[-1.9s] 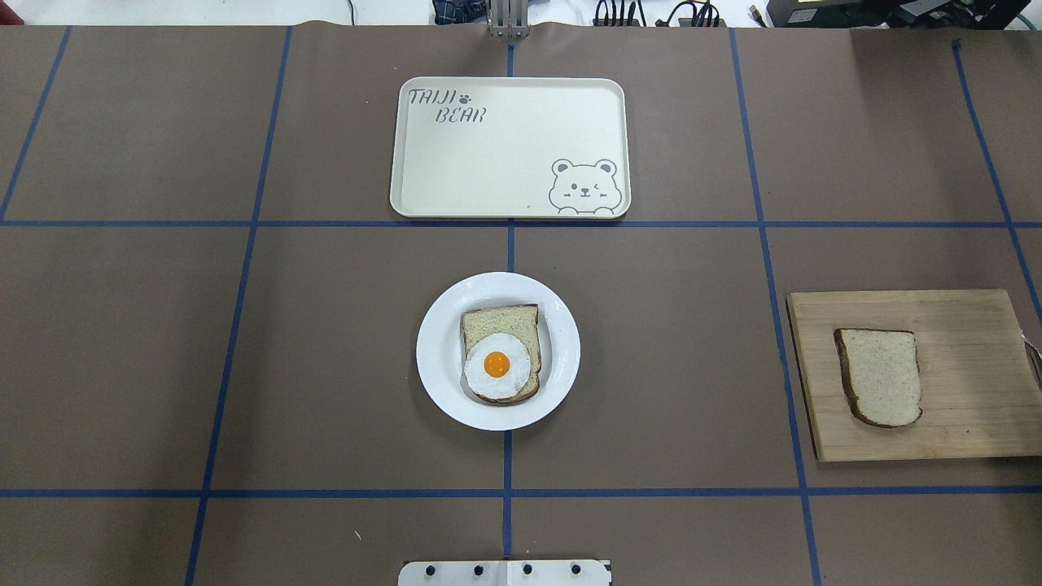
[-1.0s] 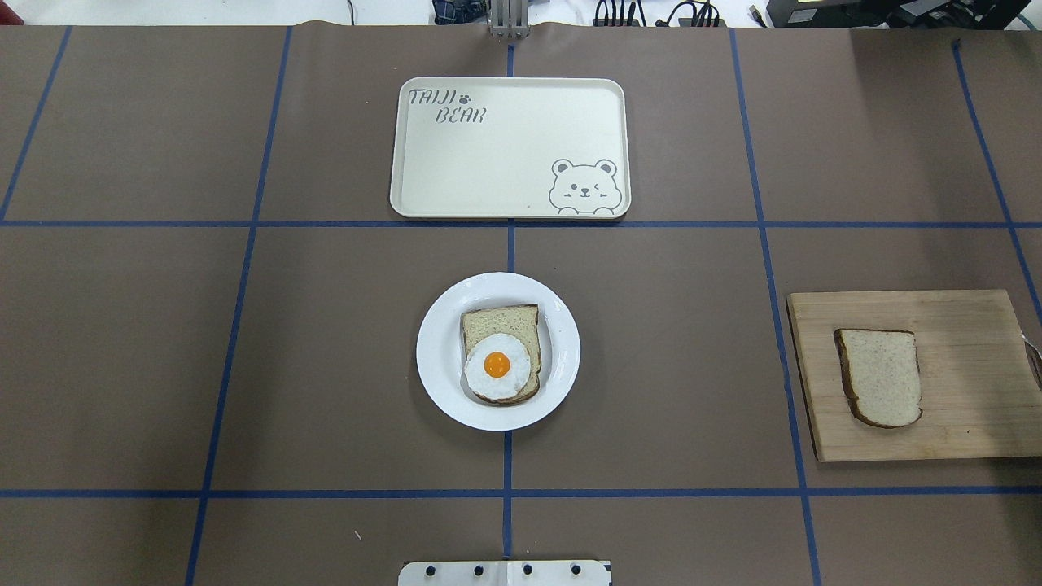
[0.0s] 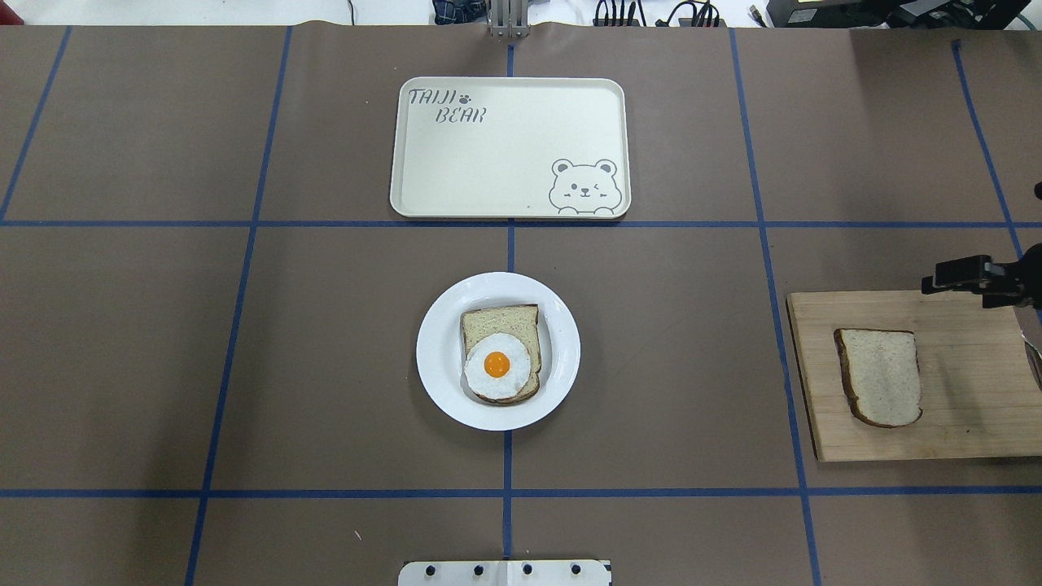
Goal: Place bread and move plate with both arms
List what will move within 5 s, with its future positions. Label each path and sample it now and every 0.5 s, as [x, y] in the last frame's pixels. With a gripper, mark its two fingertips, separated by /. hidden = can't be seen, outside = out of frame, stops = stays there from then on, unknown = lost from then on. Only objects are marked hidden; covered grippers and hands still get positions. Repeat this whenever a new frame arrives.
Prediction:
plain bread slice: [879, 376] [879, 376] [879, 376] [879, 376] [877, 377] [876, 374] [886, 341] [861, 303] [806, 264] [653, 260] [529, 310]
robot's right gripper: [925, 285]/[982, 298] [896, 335]/[946, 347] [897, 359]/[929, 365] [898, 363]/[924, 367] [903, 369]/[909, 370] [913, 363]/[916, 363] [930, 327]/[931, 327] [925, 296]/[926, 297] [859, 243]/[860, 243] [676, 228]/[677, 228] [549, 305]/[550, 305]

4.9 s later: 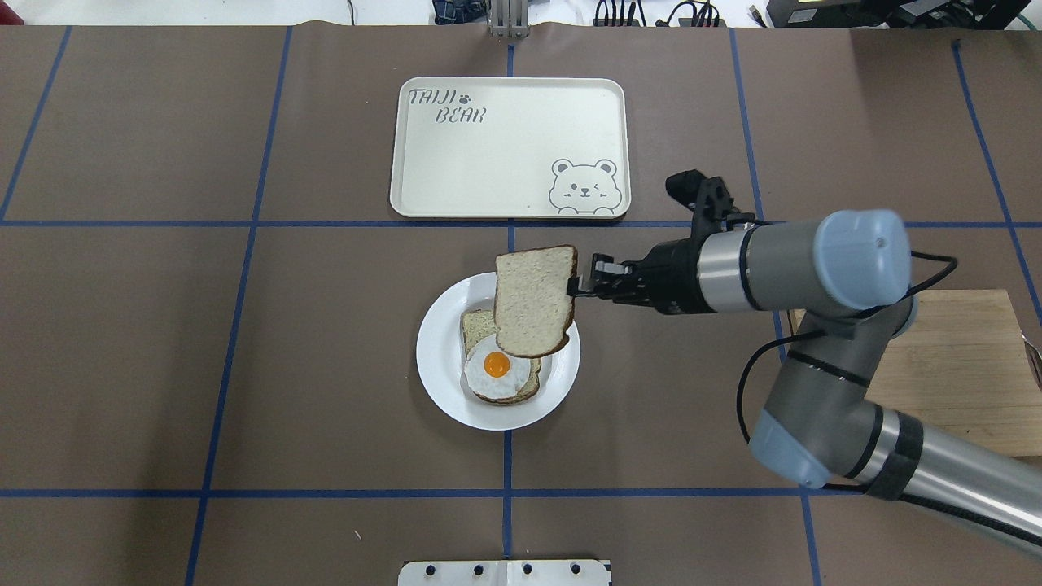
plain bread slice: [534, 301] [516, 332] [498, 361] stops
robot's left gripper: outside outside outside outside outside outside [92, 202]/[131, 206] [273, 265]/[318, 263] [395, 337]/[439, 331] [424, 376]/[463, 372] [425, 379]/[457, 376]
robot's right gripper: [572, 283]/[573, 284] [527, 336]/[529, 336] [533, 349]/[535, 350] [564, 261]/[606, 274] [712, 169]/[769, 181] [935, 178]/[997, 169] outside outside stops

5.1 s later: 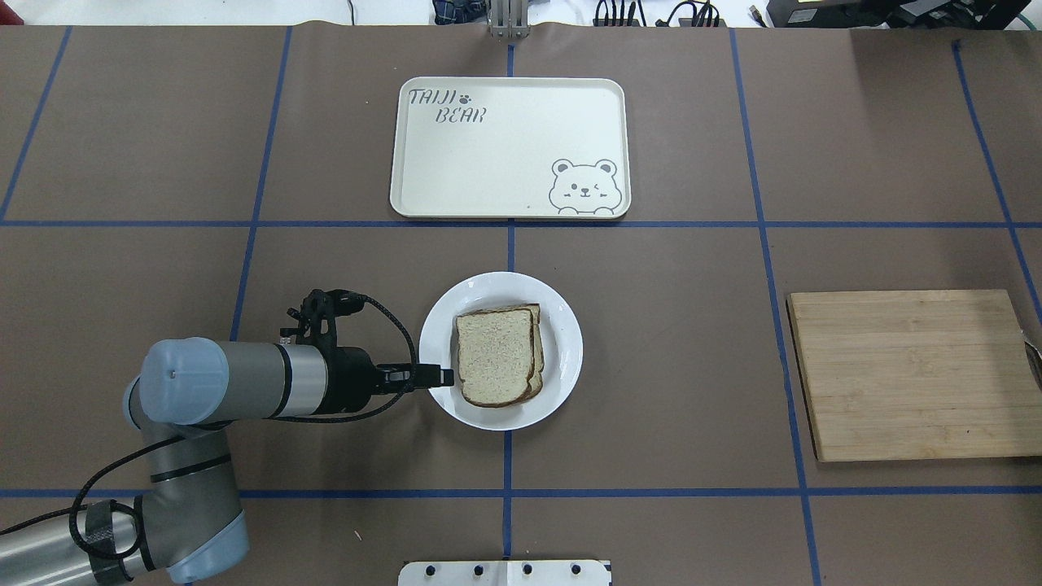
plain bread slice: [497, 356] [495, 359] [493, 358] [493, 358] [496, 358] [508, 358] [524, 347] [533, 311] [531, 251] [520, 167] [504, 116]
white round plate: [502, 352] [506, 352] [508, 350] [508, 350] [509, 350] [520, 350] [533, 341] [543, 307] [542, 248] [530, 165] [512, 116]
bread slice with fried egg: [505, 353] [508, 356] [510, 355] [510, 355] [511, 355] [521, 355] [534, 346] [545, 312] [545, 253] [534, 170] [516, 120]
robot's left gripper: [424, 379]/[454, 376] [430, 375]/[456, 370] [424, 364]/[450, 357] [426, 363]/[448, 357] [442, 362]/[457, 357] [456, 358]/[459, 357] [472, 350]/[474, 349] [482, 329]/[484, 328] [479, 270]/[480, 268] [474, 197]/[476, 194] [466, 143]/[467, 140]

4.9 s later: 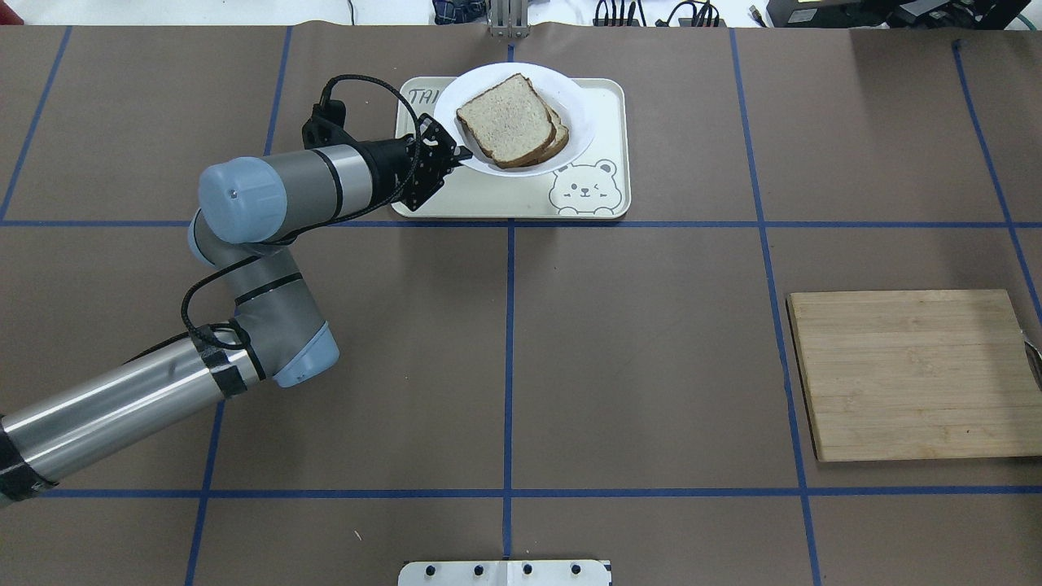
plain bread slice: [506, 120] [498, 106] [498, 105] [514, 125] [522, 142] stops
white round plate: [515, 120] [504, 106] [502, 105] [516, 125] [524, 141] stops
bread slice with fried egg: [519, 124] [509, 109] [507, 108] [522, 129] [529, 144] stops
robot's left gripper: [468, 156]/[469, 153] [463, 128]/[464, 126] [466, 139]/[467, 136] [483, 159]/[484, 156] [489, 177]/[495, 165] [467, 201]/[494, 159] [439, 222]/[481, 191] [339, 211]/[399, 217] [135, 156]/[199, 192] outside outside

